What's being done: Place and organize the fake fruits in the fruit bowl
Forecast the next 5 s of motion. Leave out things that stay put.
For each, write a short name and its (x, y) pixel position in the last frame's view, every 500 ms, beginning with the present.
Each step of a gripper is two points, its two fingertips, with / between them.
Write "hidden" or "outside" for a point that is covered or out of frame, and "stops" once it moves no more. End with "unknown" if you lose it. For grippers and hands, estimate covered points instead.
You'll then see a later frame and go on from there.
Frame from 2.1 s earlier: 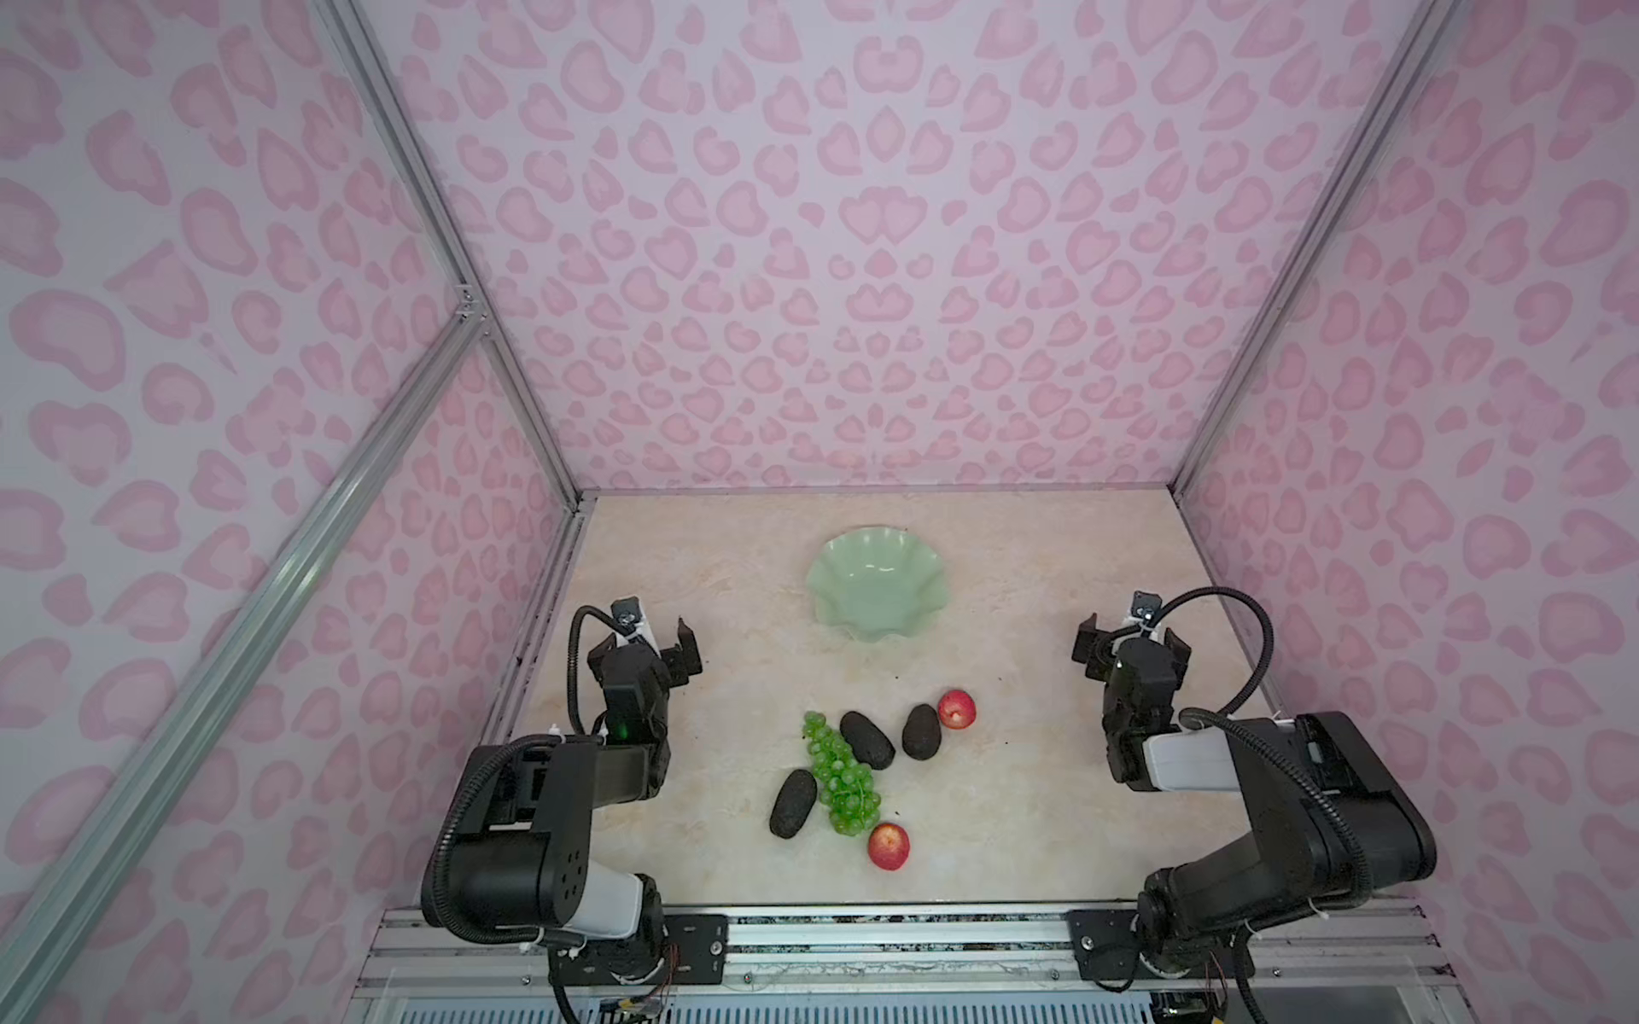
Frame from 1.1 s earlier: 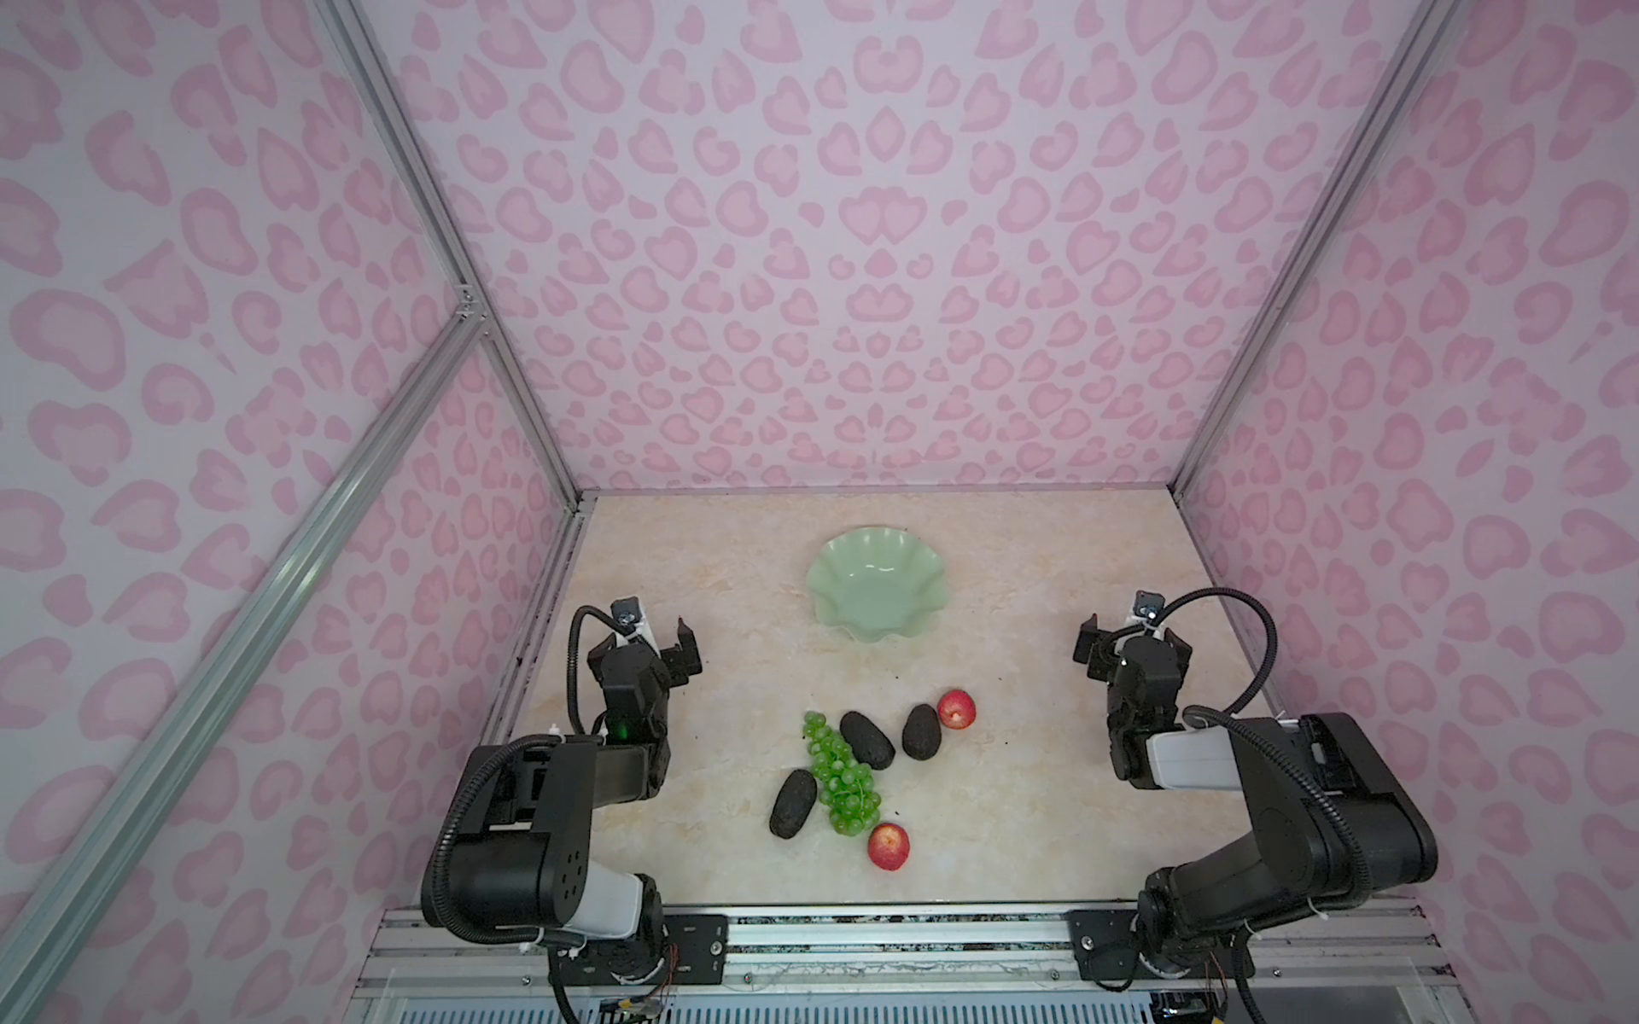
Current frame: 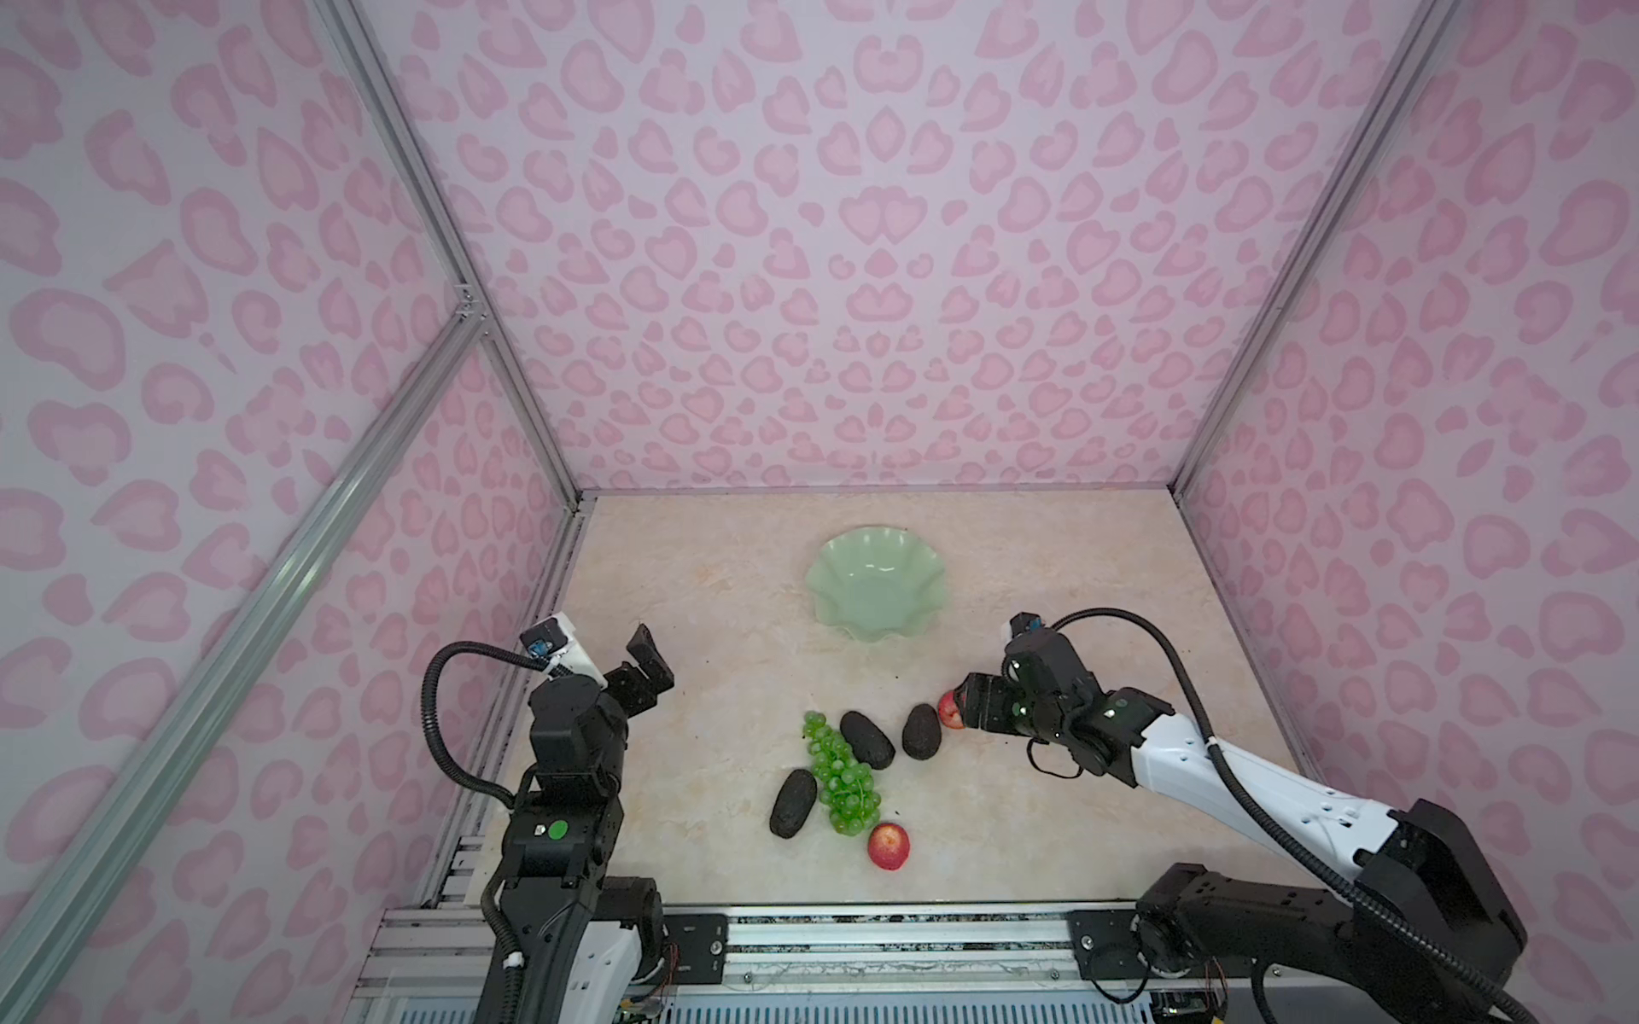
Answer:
red apple: (955, 709) (955, 709) hidden hidden hidden hidden hidden (868, 596) stops
dark avocado: (794, 801) (794, 801) (794, 801) (794, 801) (794, 801) (794, 800) (794, 796) (794, 791) (802, 686) hidden hidden
robot's left gripper: (575, 661)/(644, 629) (578, 665)/(647, 633) (580, 666)/(649, 635) (627, 675)/(685, 651) (698, 717)/(747, 699) (745, 766)/(796, 759) (768, 791)/(817, 795) (783, 778)/(810, 781) (795, 645)/(825, 648) (832, 562)/(858, 565) (828, 575)/(857, 578)
robot's right gripper: (956, 694)/(1006, 702) (935, 699)/(978, 711) (949, 681)/(970, 686) (890, 583)/(914, 582) (852, 591)/(873, 588) (853, 582)/(890, 579) (911, 529)/(959, 531) (964, 524)/(1015, 532) (991, 549)/(1043, 557) (1023, 568)/(1078, 576) (1020, 575)/(1075, 583)

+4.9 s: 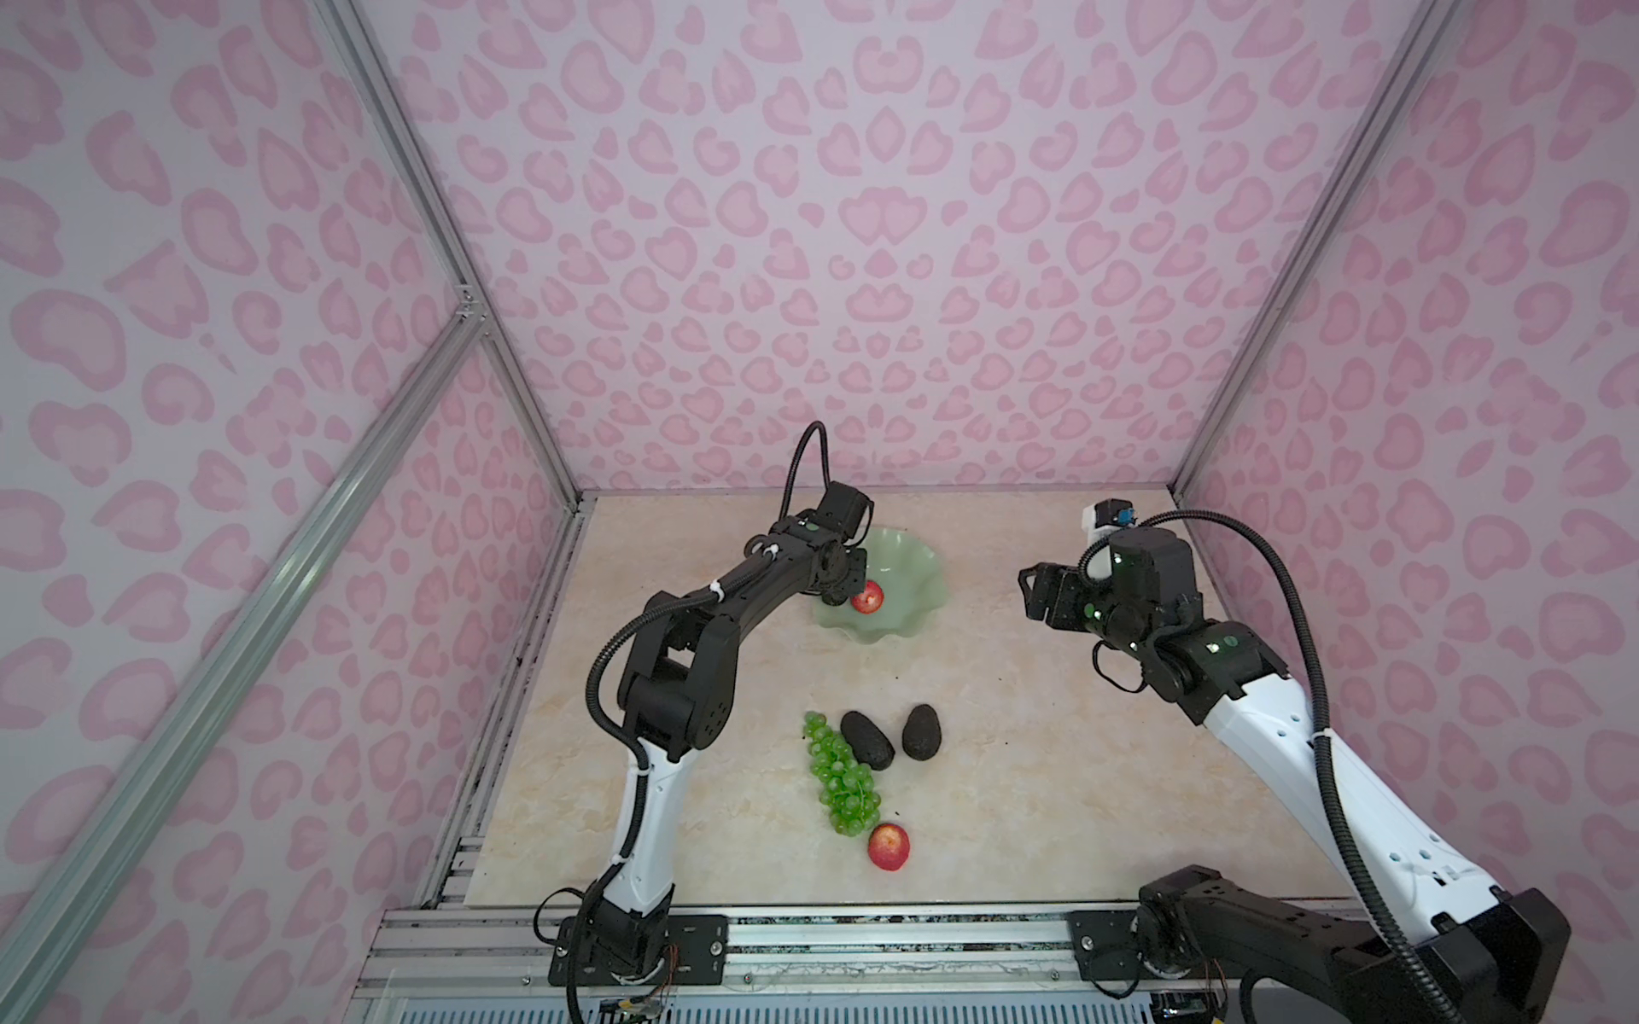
red apple: (868, 596) (900, 601) (904, 599) (904, 599) (904, 599) hidden hidden hidden (907, 596) stops
dark avocado: (922, 732) (922, 732) (922, 732) (920, 732) (901, 696) (861, 607) (840, 593) stops
robot's left gripper: (830, 574)/(855, 576) (829, 565)/(867, 567) (803, 530)/(849, 529) (714, 600)/(770, 592) (678, 691)/(734, 672) (666, 706)/(723, 684) stops
robot's right gripper: (1021, 575)/(1075, 583) (1019, 576)/(1072, 583) (928, 686)/(975, 682) (903, 732)/(948, 730) (903, 714)/(928, 713) (854, 598)/(881, 592) (828, 596)/(860, 587) (849, 592)/(889, 581) (905, 809)/(943, 774) (885, 876)/(918, 833) (868, 856)/(892, 827)

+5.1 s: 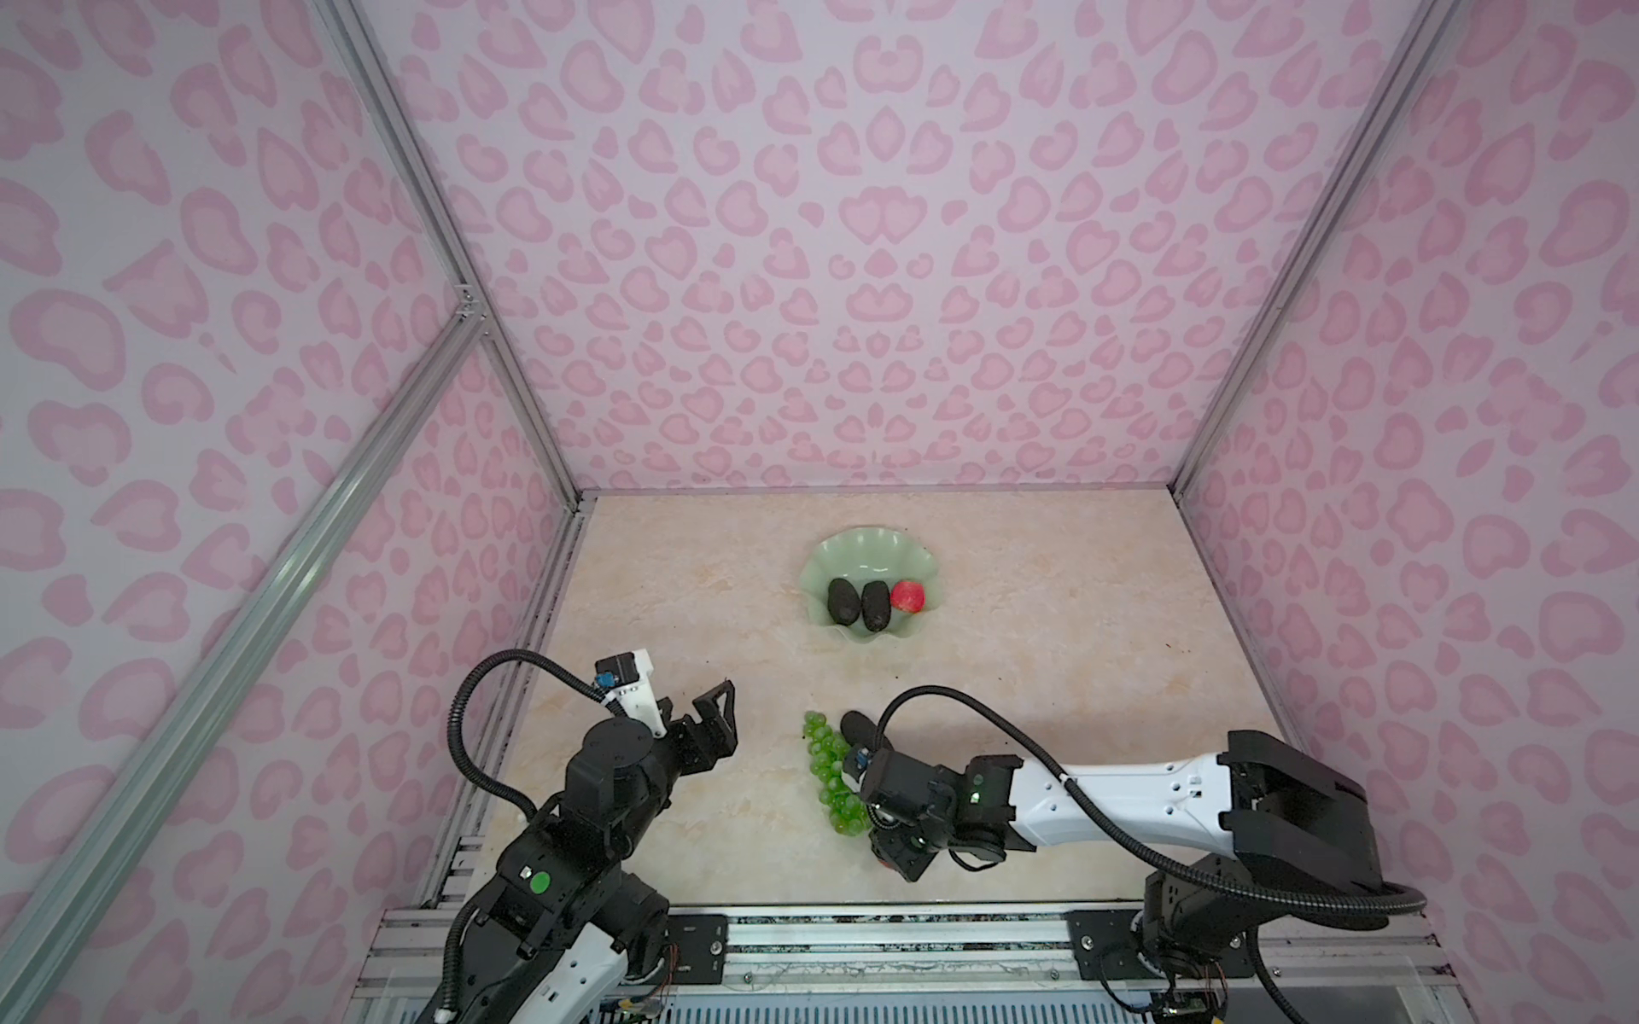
red apple: (889, 845) (922, 707) hidden hidden (884, 571) stops
dark avocado: (866, 740) (866, 740) (866, 740) (866, 740) (866, 740) (866, 740) (866, 739) (870, 729) (889, 677) (885, 576) (862, 542)
robot's left gripper: (671, 700)/(731, 685) (686, 692)/(746, 682) (724, 687)/(781, 691) (733, 690)/(788, 696) (717, 692)/(775, 692) (706, 692)/(764, 690) (701, 696)/(759, 693) stops
robot's right gripper: (877, 851)/(896, 828) (909, 702)/(933, 690) (876, 540)/(898, 534) (868, 555)/(894, 550) (872, 551)/(907, 542) (870, 735)/(905, 717) (854, 745)/(889, 731) (855, 735)/(877, 727) (883, 689)/(903, 682) (882, 568)/(903, 564) (850, 536)/(868, 530)

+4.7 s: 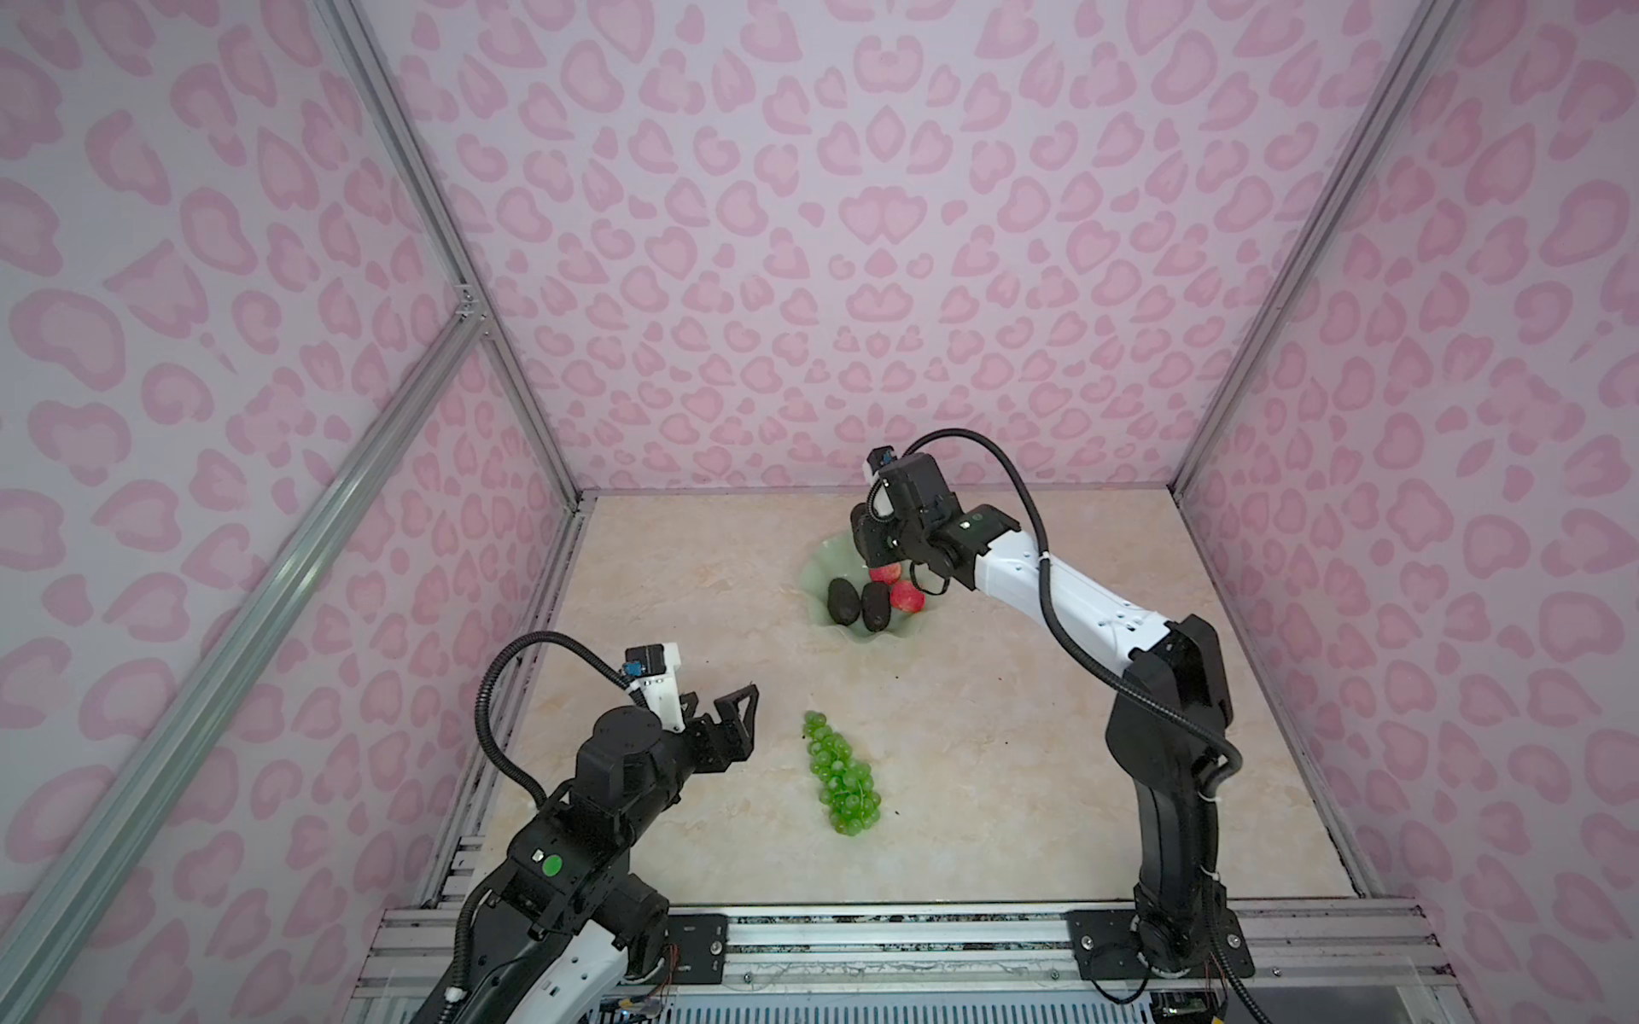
green grape bunch: (840, 776) (840, 776) (840, 776) (840, 776) (840, 776) (839, 776) (834, 772) (857, 666) (875, 579) (875, 579) (862, 573)
robot's right gripper: (860, 535)/(880, 530) (843, 550)/(861, 543) (839, 558)/(867, 546) (851, 647)/(899, 624) (844, 789)/(894, 757) (822, 793)/(863, 769) (830, 781)/(840, 775) (850, 666)/(859, 663) (880, 553)/(890, 551) (861, 579)/(896, 570) (860, 539)/(916, 526)

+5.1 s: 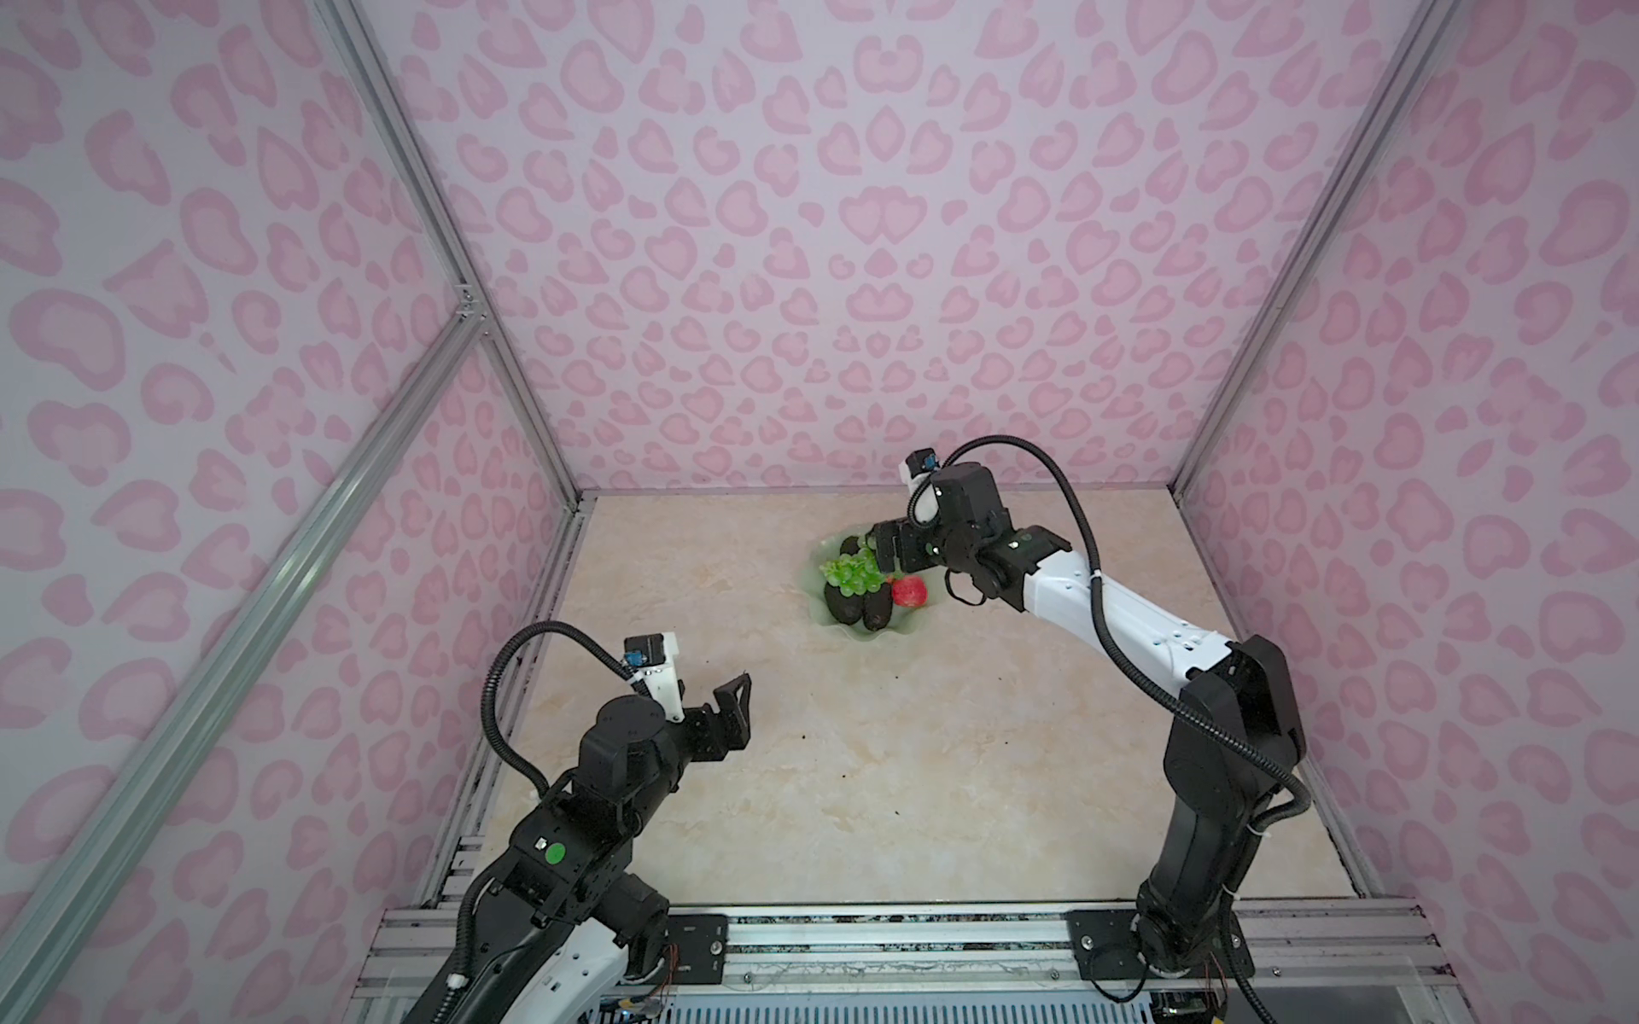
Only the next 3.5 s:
robot's left gripper: (684, 683)/(748, 679) (683, 678)/(747, 676) (678, 684)/(742, 680) (677, 687)/(741, 682) (631, 670)/(706, 657) (579, 692)/(648, 668) (608, 644)/(671, 627) (619, 630)/(683, 618)
robot's right gripper: (868, 538)/(924, 525) (859, 550)/(907, 540) (864, 541)/(896, 542) (863, 509)/(870, 513) (905, 473)/(941, 465) (1070, 616)/(1139, 622) (1088, 637)/(1154, 647) (1081, 626)/(1148, 633)

